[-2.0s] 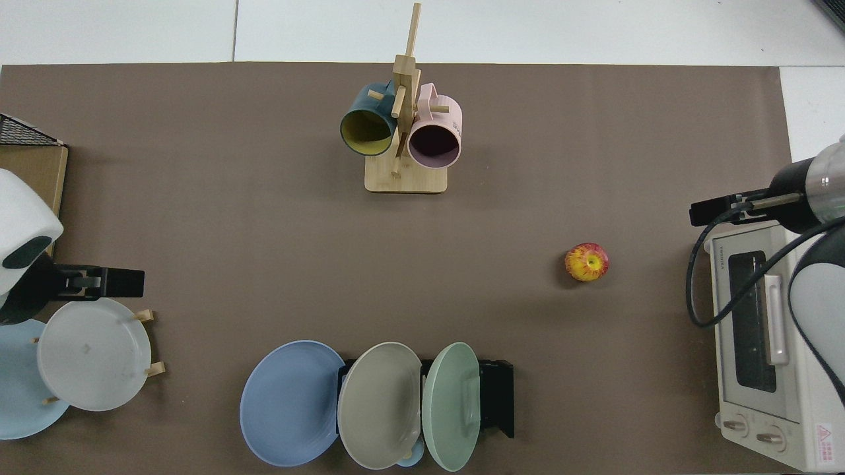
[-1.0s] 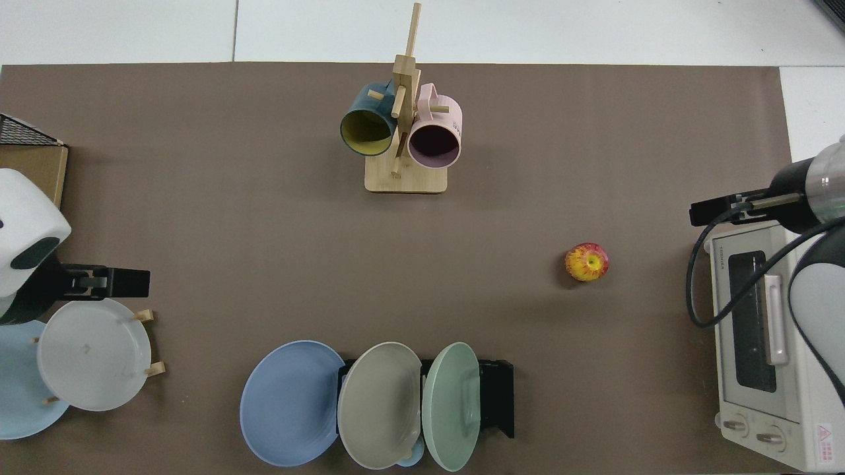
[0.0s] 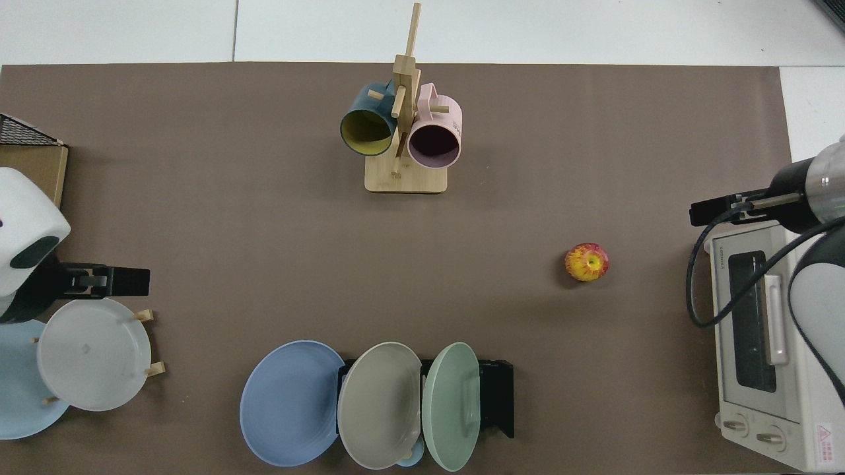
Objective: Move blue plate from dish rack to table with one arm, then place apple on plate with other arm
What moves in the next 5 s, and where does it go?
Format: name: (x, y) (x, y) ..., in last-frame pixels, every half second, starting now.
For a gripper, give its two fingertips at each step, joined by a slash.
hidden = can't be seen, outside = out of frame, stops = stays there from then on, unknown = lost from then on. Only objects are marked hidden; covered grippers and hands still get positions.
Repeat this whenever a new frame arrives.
red-yellow apple: (586, 263) (586, 263) (586, 263) (586, 263) (586, 263) (586, 263) (586, 263) (586, 263) (588, 262) (600, 257) (617, 255)
robot's left gripper: (143, 284)/(64, 283) (144, 284)/(65, 283) (163, 289)/(85, 286) (235, 338)/(160, 333) (279, 373)/(215, 372) (279, 380)/(219, 377) (272, 384)/(212, 382) (274, 387)/(219, 386) (260, 388)/(235, 387) (253, 389)/(248, 389) (251, 398)/(246, 398)
robot's right gripper: (763, 209)/(696, 217) (763, 209)/(696, 217) (747, 211)/(681, 221) (682, 252)/(622, 261) (644, 263)/(592, 267) (626, 251)/(577, 250) (613, 253)/(567, 250) (604, 262)/(559, 260) (596, 264)/(560, 262) (619, 256)/(579, 254) (633, 253)/(591, 250)

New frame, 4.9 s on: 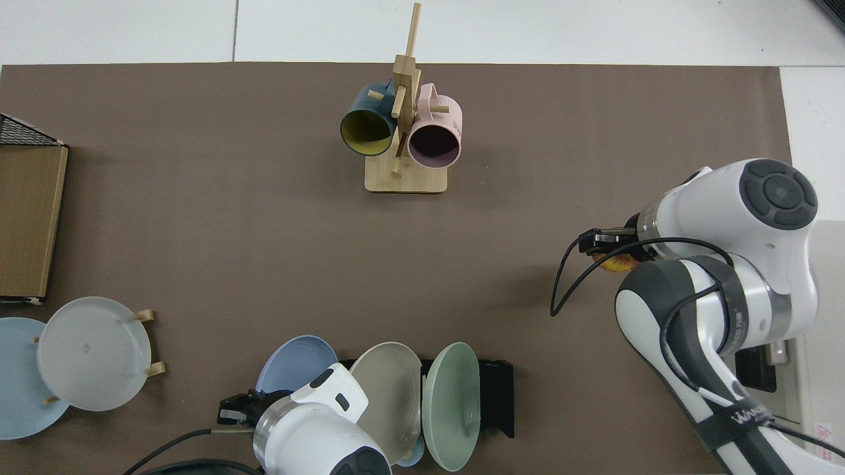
blue plate: (297, 395) (279, 381) (254, 313) (331, 283) (380, 276) (407, 280) (415, 278) stops
red-yellow apple: (617, 255) (618, 255) (618, 255) (618, 255) (618, 255) (618, 255) (618, 255) (616, 254) (593, 253) (501, 257) (437, 262)
robot's left gripper: (256, 398)/(252, 398) (238, 394)/(233, 395) (200, 309)/(194, 310) (284, 276)/(280, 277) (343, 280)/(340, 280) (368, 284)/(365, 285) (370, 275)/(367, 276) (369, 261)/(337, 265) (333, 259)/(282, 264) (231, 257)/(163, 259) (144, 262)/(67, 260)
robot's right gripper: (632, 253)/(591, 251) (634, 253)/(593, 250) (634, 253)/(593, 250) (635, 253)/(593, 250) (635, 252)/(593, 250) (635, 252)/(593, 250) (635, 252)/(593, 250) (634, 253)/(592, 250) (598, 250)/(556, 247) (524, 258)/(483, 251) (455, 263)/(417, 253)

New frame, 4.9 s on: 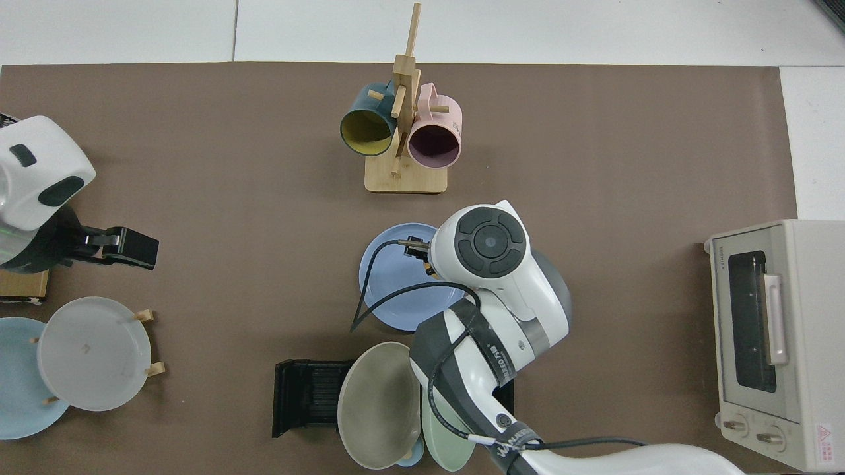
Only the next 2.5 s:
red-yellow apple: (442, 261) (417, 264) (411, 264) (403, 263) stops
robot's left gripper: (149, 262)/(73, 259) (133, 261)/(56, 261) (126, 263)/(49, 261) stops
robot's right gripper: (465, 265)/(426, 255) (441, 268)/(404, 259) (431, 273)/(387, 257) (522, 230)/(470, 218) (659, 185)/(604, 193) (723, 213)/(661, 221)

